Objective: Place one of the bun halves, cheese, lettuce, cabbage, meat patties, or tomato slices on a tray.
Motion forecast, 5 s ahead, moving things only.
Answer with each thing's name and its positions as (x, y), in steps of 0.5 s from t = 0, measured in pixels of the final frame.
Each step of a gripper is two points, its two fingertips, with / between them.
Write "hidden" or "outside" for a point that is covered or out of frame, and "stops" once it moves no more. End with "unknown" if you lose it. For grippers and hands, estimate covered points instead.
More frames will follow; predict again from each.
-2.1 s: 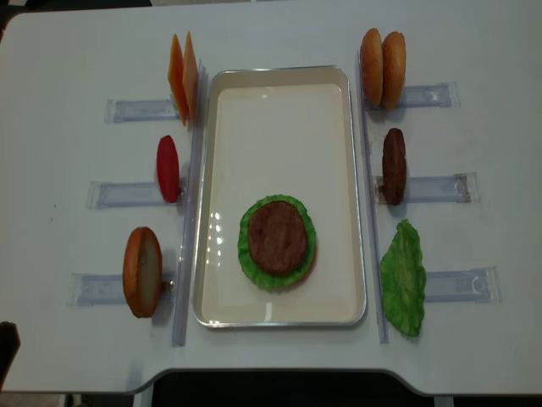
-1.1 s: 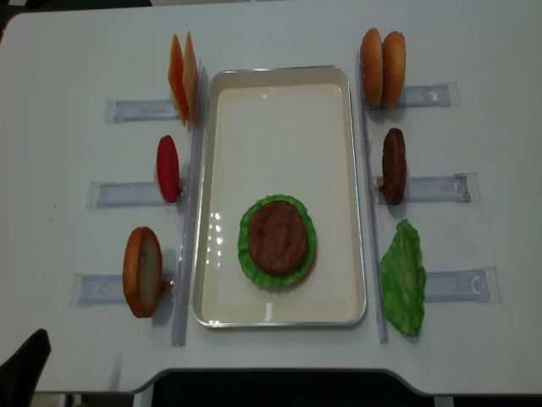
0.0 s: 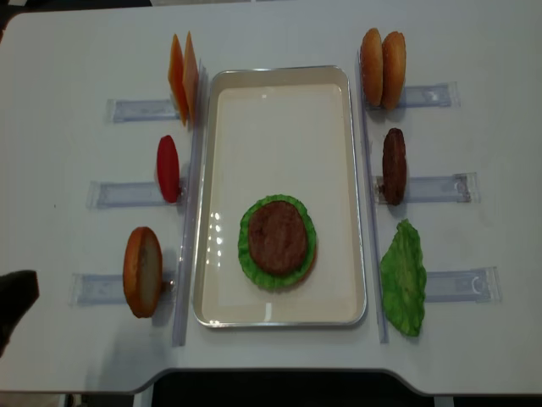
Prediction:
black robot gripper: (0, 282)/(35, 274) (7, 198)/(48, 178) (7, 64)/(58, 51) outside outside (131, 15)/(170, 12) (153, 40)/(191, 38) (165, 57)/(203, 52) (172, 58)/(209, 52) (174, 59)/(210, 52) (177, 63)/(212, 55)

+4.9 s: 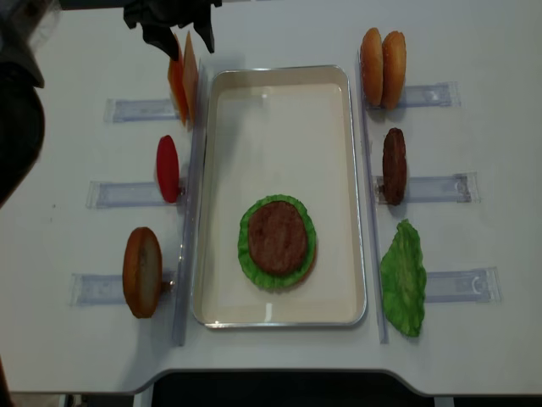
orange cheese slice: (191, 78) (191, 78) (191, 78) (190, 78) (192, 68) (192, 62) (189, 65) (207, 94) (229, 131) (252, 176) (268, 204)
black robot gripper: (176, 60)/(212, 53) (180, 76)/(214, 70) (180, 76)/(202, 74) (184, 74)/(194, 75) (186, 62)/(193, 63) (182, 56)/(190, 57) (176, 61)/(183, 60) (192, 90)/(199, 89) (213, 127)/(220, 125) (234, 175)/(241, 173) (249, 205)/(255, 203)

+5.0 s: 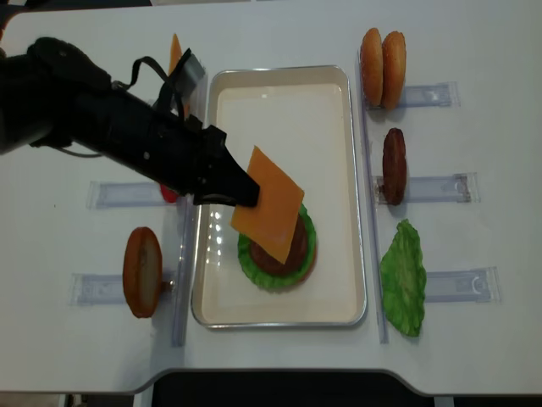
orange cheese slice: (268, 204) (283, 223) (281, 225) (277, 227) (274, 224) (272, 229) (272, 229) (269, 234) stops
black robot gripper: (249, 205)/(255, 203) (266, 221)/(272, 219) (265, 224)/(271, 222) (260, 226)/(266, 225) (257, 225)/(263, 223) (253, 230)/(259, 227) (251, 230)/(258, 227) (236, 235)/(254, 231) (224, 223)/(250, 217) (173, 203)/(206, 205) (124, 185)/(162, 193)

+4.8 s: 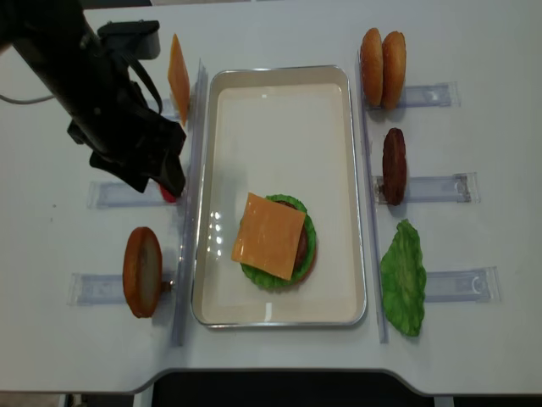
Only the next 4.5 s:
black robot gripper: (141, 191)/(179, 196) (98, 175)/(137, 189) (51, 177)/(91, 180) (29, 183)/(69, 181) (12, 210)/(54, 206) (0, 273)/(37, 258) (0, 308)/(27, 297) (0, 336)/(23, 328) (0, 336)/(21, 330) (0, 328)/(25, 323)

